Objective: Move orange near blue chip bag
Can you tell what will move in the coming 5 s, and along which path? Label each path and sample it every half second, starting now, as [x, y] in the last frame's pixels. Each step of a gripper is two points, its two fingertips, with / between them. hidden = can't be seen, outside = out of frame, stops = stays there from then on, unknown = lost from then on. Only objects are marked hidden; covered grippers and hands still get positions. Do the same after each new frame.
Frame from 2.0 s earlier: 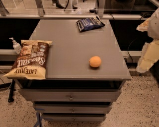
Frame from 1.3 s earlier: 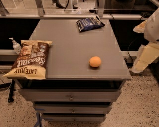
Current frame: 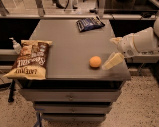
orange: [95, 62] [95, 61] [95, 60] [95, 60] [101, 55] [111, 47] [115, 45] [114, 43] [112, 38] [109, 33] [105, 28]
robot gripper: [103, 68]/[110, 40] [98, 67]/[105, 44] [95, 63]/[99, 50] [95, 63]/[98, 53] [102, 58]/[104, 49] [111, 51]/[114, 42] [114, 48]/[117, 39] [113, 46]/[116, 38] [112, 41]/[115, 33] [108, 36]/[112, 29] [105, 31]/[108, 24]

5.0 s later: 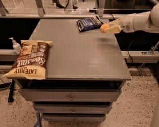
orange: [105, 28] [100, 28] [94, 28] [93, 28] [94, 28] [97, 29] [107, 31] stops
robot gripper: [105, 31]/[108, 24] [99, 30]/[103, 24] [94, 30]/[97, 24] [92, 30]/[96, 24] [92, 29]/[96, 23] [92, 30]/[99, 22] [90, 35]/[106, 19] [90, 35]/[107, 19] stops

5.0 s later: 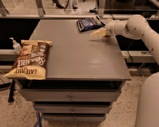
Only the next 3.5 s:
robot gripper: [91, 35]/[108, 19] [89, 33]/[105, 18] [86, 31]/[102, 16] [81, 23]/[97, 8] [77, 15]/[92, 0] [83, 16]/[97, 0] [97, 22]/[112, 2] [110, 29]/[123, 7]

